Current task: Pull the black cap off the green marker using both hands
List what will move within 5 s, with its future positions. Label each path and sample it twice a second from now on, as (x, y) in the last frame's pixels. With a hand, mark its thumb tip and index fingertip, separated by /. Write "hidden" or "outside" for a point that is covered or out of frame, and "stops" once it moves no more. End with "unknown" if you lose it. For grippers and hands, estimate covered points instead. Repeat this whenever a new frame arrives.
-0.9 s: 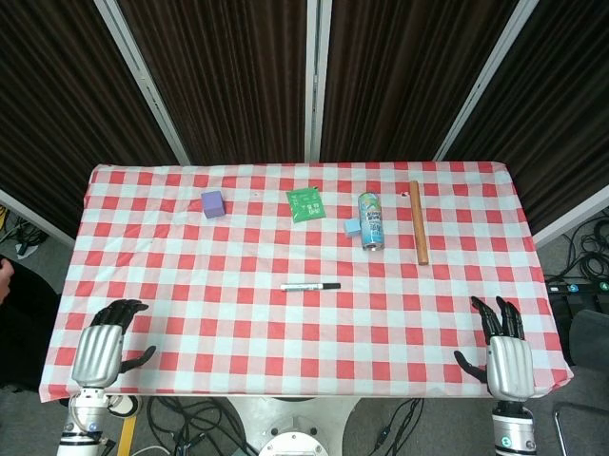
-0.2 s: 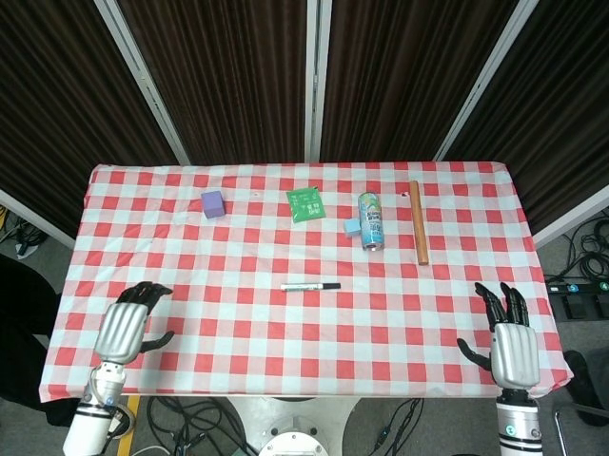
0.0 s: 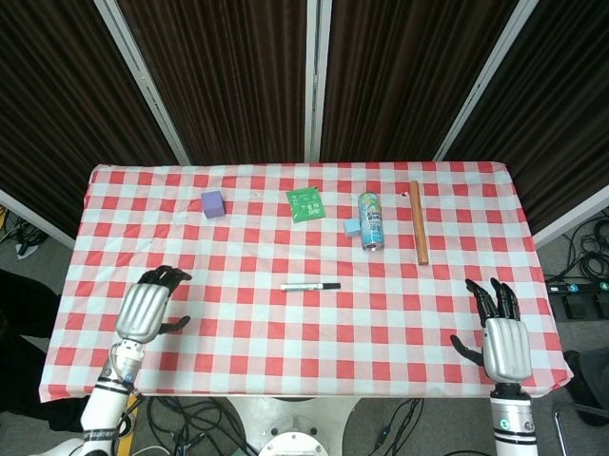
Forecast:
green and white marker: (306, 287) (306, 287) (306, 287) (306, 287) (306, 287) (306, 287) (306, 286) (310, 278) (322, 278) stops
black marker cap: (331, 286) (331, 286) (331, 286) (331, 286) (331, 286) (331, 286) (331, 285) (335, 273) (348, 273) (354, 271) (353, 271)
left robot hand: (188, 318)/(190, 277) (250, 291)/(256, 257) (285, 297)/(290, 269) (291, 296)/(296, 274) (290, 292)/(296, 277) (290, 291)/(295, 279) (289, 290)/(295, 279) (294, 285)/(298, 272) (304, 286)/(307, 272) stops
right robot hand: (452, 336)/(466, 280) (441, 327)/(452, 271) (439, 324)/(450, 268) (441, 325)/(452, 268) (443, 324)/(455, 269) (448, 323)/(461, 268) (449, 323)/(462, 268) (446, 323)/(458, 267) (413, 306)/(411, 259) (369, 288)/(359, 255) (357, 285)/(346, 260)

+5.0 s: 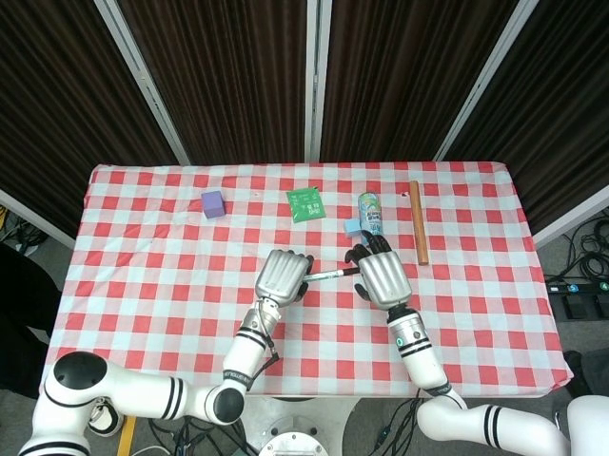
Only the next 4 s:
green and white marker: (325, 276) (327, 278) (327, 279) (326, 281) (319, 280) (287, 276) (288, 281) (289, 287) (288, 301)
black marker cap: (353, 271) (355, 275) (356, 276) (356, 276) (361, 272) (383, 277) (381, 284) (377, 293) (377, 293)
left robot hand: (306, 284)/(309, 271) (308, 287)/(311, 274) (308, 288)/(311, 275) (308, 291)/(311, 277) (300, 290)/(302, 276) (271, 286)/(273, 274) (271, 290)/(273, 278) (271, 294)/(275, 279) (268, 301)/(275, 276)
right robot hand: (357, 285)/(346, 260) (356, 281)/(348, 264) (355, 281)/(349, 270) (355, 279)/(352, 271) (361, 276)/(359, 267) (383, 283)/(383, 273) (383, 291)/(381, 274) (391, 304)/(383, 264) (404, 303)/(402, 258)

